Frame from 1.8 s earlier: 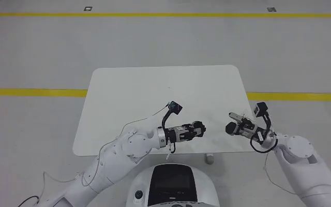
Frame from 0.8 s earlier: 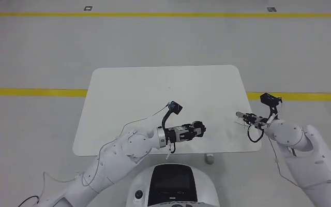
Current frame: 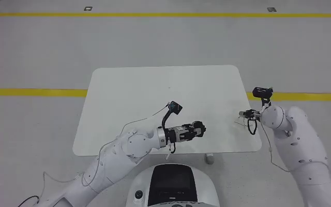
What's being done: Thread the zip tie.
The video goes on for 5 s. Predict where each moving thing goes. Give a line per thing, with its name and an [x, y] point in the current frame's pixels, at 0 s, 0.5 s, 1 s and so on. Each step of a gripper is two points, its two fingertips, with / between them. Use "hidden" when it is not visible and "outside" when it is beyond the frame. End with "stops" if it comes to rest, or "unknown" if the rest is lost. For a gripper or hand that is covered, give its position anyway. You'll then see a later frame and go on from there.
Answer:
robot's right gripper: [237, 113]/[267, 118] [237, 116]/[266, 120] [234, 118]/[263, 122] [233, 119]/[260, 121] [233, 116]/[260, 119] [239, 116]/[260, 119] [245, 118]/[245, 118] [241, 120]/[241, 120] [240, 123]/[240, 123] [239, 123]/[244, 124] [241, 123]/[243, 123]

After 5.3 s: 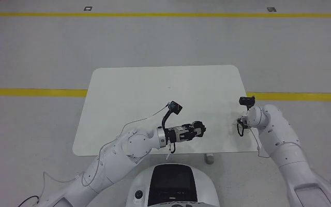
black zip tie: [242, 124] [242, 124] [243, 123] [244, 122] [245, 121] [244, 117] [242, 111] [242, 104] [241, 99] [237, 97] [232, 98]
robot's left gripper: [205, 128]/[205, 128] [205, 128]/[205, 128] [205, 128]/[205, 128] [205, 128]/[205, 128] [205, 128]/[205, 128] [205, 128]/[205, 128] [205, 128]/[205, 128] [205, 128]/[205, 128] [205, 128]/[205, 128] [207, 126]/[207, 126] [213, 124]/[213, 124]
robot's right gripper: [240, 123]/[244, 123] [240, 123]/[243, 123] [241, 122]/[242, 122] [244, 122]/[245, 122] [245, 119]/[245, 119] [243, 120]/[244, 120] [240, 108]/[240, 108] [241, 103]/[241, 103] [236, 100]/[237, 100] [235, 96]/[235, 96] [228, 97]/[229, 97]

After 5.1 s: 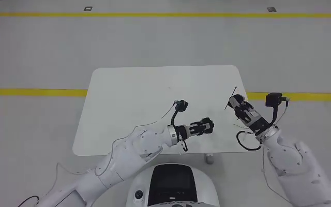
black zip tie: [231, 98] [227, 103] [223, 108] [218, 110] [216, 111] [214, 112] [211, 114] [208, 115] [206, 115] stops
robot's left gripper: [213, 124]/[213, 124] [207, 122]/[207, 122] [207, 122]/[207, 122] [203, 124]/[203, 124] stops
robot's right gripper: [228, 97]/[229, 97] [225, 105]/[225, 105] [223, 107]/[223, 107] [215, 111]/[215, 111] [214, 111]/[214, 111] [214, 111]/[214, 111] [208, 114]/[208, 114] [205, 115]/[206, 115] stops

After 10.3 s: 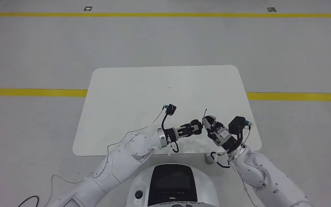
black zip tie: [203, 119] [207, 116] [209, 117] [211, 118] [214, 119] [216, 120] [216, 120] [214, 120] [213, 120] stops
robot's right gripper: [201, 118]/[201, 118] [205, 116]/[205, 116] [207, 115]/[207, 114] [215, 120]/[215, 120] [214, 120]/[214, 120] [214, 120]/[214, 120] [214, 119]/[214, 119] [212, 119]/[212, 119] [211, 119]/[211, 119] stops

